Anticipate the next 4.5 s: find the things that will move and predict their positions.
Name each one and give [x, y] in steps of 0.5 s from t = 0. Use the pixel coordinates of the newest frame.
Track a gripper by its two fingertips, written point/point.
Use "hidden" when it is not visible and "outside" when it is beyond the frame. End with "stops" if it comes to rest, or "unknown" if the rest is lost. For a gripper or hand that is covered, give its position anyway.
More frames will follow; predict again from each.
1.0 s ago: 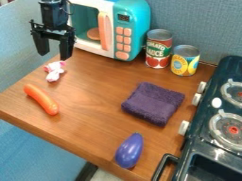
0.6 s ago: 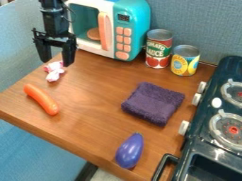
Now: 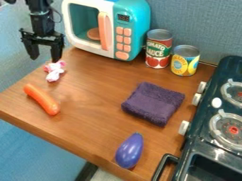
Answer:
pink and white plush toy: [54, 70] [54, 70] [50, 70] [61, 66] [82, 55] [93, 93] [95, 110] [96, 126] [95, 128] [95, 128]
black robot gripper: [34, 58]/[55, 62] [37, 66]/[57, 69] [37, 75]/[54, 77] [50, 70]/[61, 73] [68, 59]/[77, 63] [79, 95]/[88, 100] [81, 111]/[89, 117] [81, 128]/[90, 135] [72, 111]/[88, 122] [54, 80]/[75, 91]

